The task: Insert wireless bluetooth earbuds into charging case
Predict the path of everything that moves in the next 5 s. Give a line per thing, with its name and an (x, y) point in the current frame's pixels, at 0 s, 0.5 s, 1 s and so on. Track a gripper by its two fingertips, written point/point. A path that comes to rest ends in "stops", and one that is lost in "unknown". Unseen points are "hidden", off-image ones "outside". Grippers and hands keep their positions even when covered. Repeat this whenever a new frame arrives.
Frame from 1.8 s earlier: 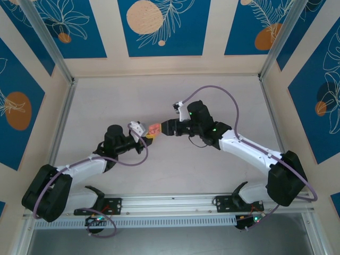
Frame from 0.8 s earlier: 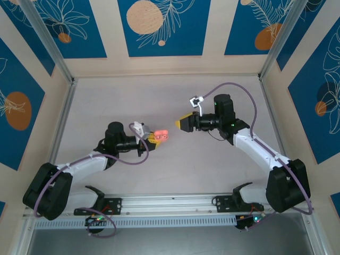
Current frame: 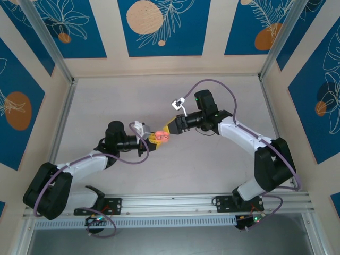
robot's left gripper: (161, 139)/(162, 142) (161, 138)/(162, 141) (162, 137)/(162, 140) (161, 136)/(162, 139) (163, 137)/(163, 140) (163, 134)/(164, 137) (164, 134)/(164, 137) (164, 134)/(164, 137) (164, 135)/(164, 138) (163, 130)/(165, 141) (160, 127)/(164, 142)
robot's right gripper: (163, 127)/(167, 124) (160, 131)/(163, 128) (161, 130)/(164, 128) (166, 129)/(168, 126) (174, 130)/(177, 120) (175, 138)/(177, 126) (171, 139)/(171, 129) (167, 136)/(167, 128) (166, 134)/(166, 130) (166, 134)/(166, 131) (169, 136)/(169, 132)

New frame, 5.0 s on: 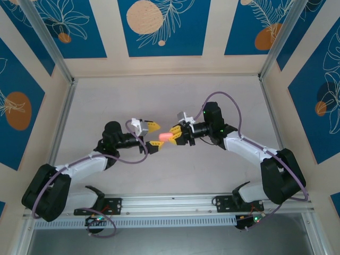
pink earbud charging case: (166, 137) (172, 128) (177, 120) (181, 125) (182, 127) (183, 128) (184, 129) stops
robot's left gripper: (160, 127)/(164, 142) (150, 122)/(159, 135) (137, 119)/(152, 129) (136, 120)/(151, 129) (137, 121)/(152, 130) (138, 121)/(153, 130) (138, 122)/(153, 131) (138, 121)/(153, 130) (138, 122)/(153, 131) (132, 113)/(149, 123) (103, 107)/(123, 110)
robot's right gripper: (169, 136)/(169, 132) (176, 127)/(177, 125) (180, 119)/(182, 118) (183, 125)/(185, 125) (186, 128)/(188, 129) (185, 128)/(188, 129) (186, 128)/(189, 129) (187, 129)/(191, 130) (189, 129)/(195, 132) (194, 116)/(202, 118) (214, 109)/(233, 110)

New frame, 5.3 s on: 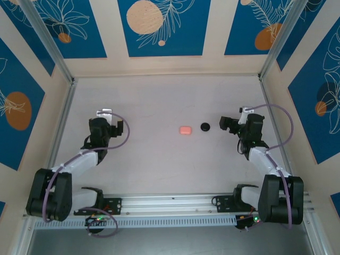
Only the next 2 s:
robot's right gripper: (228, 117)/(246, 121) (223, 118)/(239, 120) (216, 119)/(233, 120) stops

